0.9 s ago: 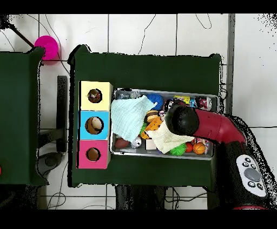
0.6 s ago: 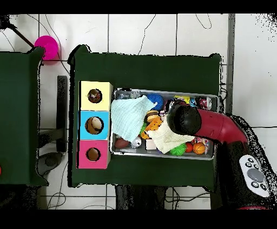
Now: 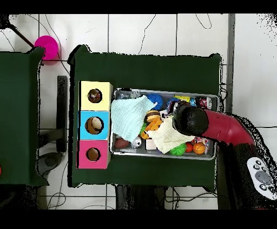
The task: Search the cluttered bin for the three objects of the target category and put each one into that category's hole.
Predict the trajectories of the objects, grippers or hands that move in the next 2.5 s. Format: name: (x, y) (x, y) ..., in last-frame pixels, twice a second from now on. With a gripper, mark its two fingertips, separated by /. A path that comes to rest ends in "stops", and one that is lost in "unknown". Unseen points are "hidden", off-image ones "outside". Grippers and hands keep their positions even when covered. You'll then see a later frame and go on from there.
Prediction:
gripper: (181, 105)/(181, 105) (181, 106)/(181, 106) (182, 112)/(182, 112) (174, 114)/(174, 114) (159, 112)/(159, 112) (146, 109)/(146, 109)

